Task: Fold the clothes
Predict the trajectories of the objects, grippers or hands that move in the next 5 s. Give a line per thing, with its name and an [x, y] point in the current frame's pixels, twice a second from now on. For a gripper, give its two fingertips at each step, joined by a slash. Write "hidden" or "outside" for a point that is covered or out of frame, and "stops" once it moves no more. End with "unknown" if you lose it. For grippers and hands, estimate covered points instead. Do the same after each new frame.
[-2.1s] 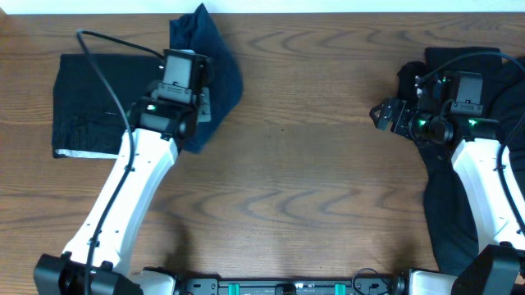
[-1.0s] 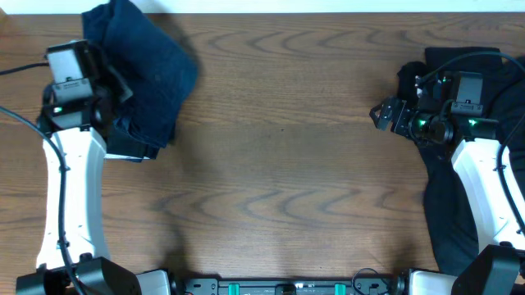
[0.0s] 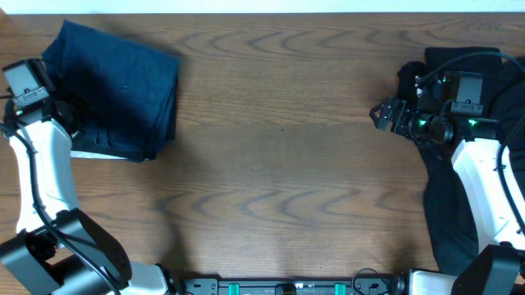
folded blue shorts: [112, 92] [110, 99] stops
robot's left gripper: [74, 104]/[75, 103] [61, 118]/[70, 108] [42, 100]/[45, 97] [62, 117]/[64, 114] [67, 115]/[68, 113] [135, 119]/[136, 119] [148, 129]/[149, 128] [130, 112]/[131, 112] [137, 125]/[138, 124] [107, 103]/[118, 95] [91, 110]/[127, 85]

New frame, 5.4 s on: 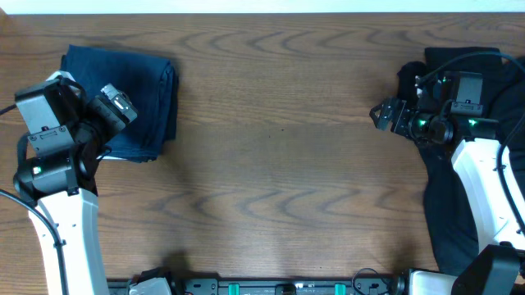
robot's right gripper: [372, 111]/[404, 124] [372, 112]/[404, 124] [380, 105]/[419, 110] [411, 168]/[464, 154] [396, 169]/[442, 162] [386, 160]/[431, 151] [375, 163]/[419, 155] [370, 169]/[415, 161] [377, 168]/[422, 161] stops

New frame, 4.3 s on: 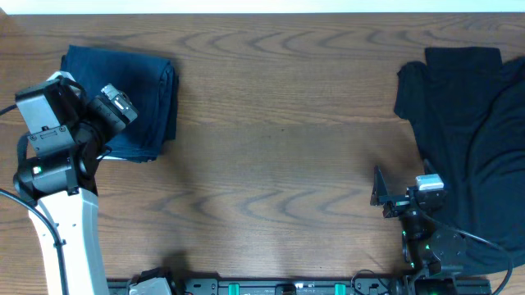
robot's left gripper: [91, 111]/[127, 85] [91, 111]/[127, 85] [90, 111]/[127, 85] [90, 123]/[141, 110] [103, 211]/[157, 213] [136, 200]/[180, 198] [139, 156]/[181, 157] [142, 158]/[181, 156] [143, 162]/[186, 161] [143, 160]/[188, 163] [148, 159]/[193, 164]

